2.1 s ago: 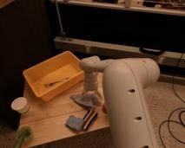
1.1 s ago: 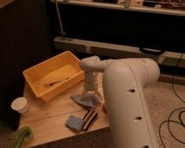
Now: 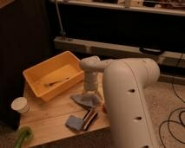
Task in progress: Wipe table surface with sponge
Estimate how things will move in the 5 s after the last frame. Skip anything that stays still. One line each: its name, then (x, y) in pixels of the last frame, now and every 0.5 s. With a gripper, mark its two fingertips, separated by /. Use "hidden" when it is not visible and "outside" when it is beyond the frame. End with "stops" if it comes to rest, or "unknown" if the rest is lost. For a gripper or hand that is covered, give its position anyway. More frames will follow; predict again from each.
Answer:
robot's right gripper: (82, 98)/(100, 99) (76, 100)/(95, 97) (66, 111)/(83, 100) (65, 114)/(82, 102) (60, 125)/(75, 109) (62, 129)/(77, 111) (64, 128)/(78, 111) (66, 129)/(81, 113) (68, 130)/(82, 114) (67, 131)/(80, 115) (67, 130)/(77, 117)

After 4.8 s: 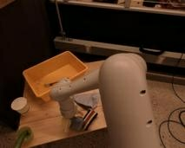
blue-gray sponge: (75, 123) (75, 123) (74, 118) (74, 115) (73, 114) (73, 113) (73, 112) (73, 112) (65, 113) (58, 118) (62, 120)
robot's right gripper: (66, 132)/(78, 115) (70, 127)/(75, 121) (71, 121)/(73, 119) (74, 111)/(76, 109) (72, 111)/(74, 109) (72, 111)/(74, 109) (73, 110)/(75, 108) (73, 109)/(74, 108) (63, 110)/(64, 108) (57, 115)/(58, 113) (60, 118)/(61, 116)

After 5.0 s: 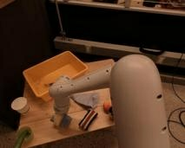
blue-gray sponge: (62, 120) (70, 118) (77, 112) (75, 110) (69, 109) (68, 110) (66, 110) (56, 115) (57, 120) (60, 124) (66, 123)
robot's right gripper: (60, 118)/(61, 116) (69, 116)/(70, 114) (75, 109)/(77, 107) (74, 107)/(75, 106) (67, 107)/(69, 105) (66, 108)/(68, 106) (65, 109)/(67, 107) (55, 115)/(56, 112) (52, 115)/(54, 112) (58, 122)/(60, 120) (64, 121)/(66, 118)

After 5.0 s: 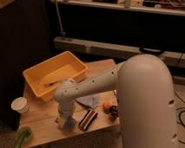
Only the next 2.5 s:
blue-gray sponge: (66, 123) (70, 118) (73, 113) (73, 111) (70, 110) (68, 109)
robot's right gripper: (64, 121)/(66, 118) (69, 115)/(71, 113) (72, 110)/(74, 108) (72, 108)/(74, 106) (66, 107)/(68, 105) (64, 108)/(66, 106)

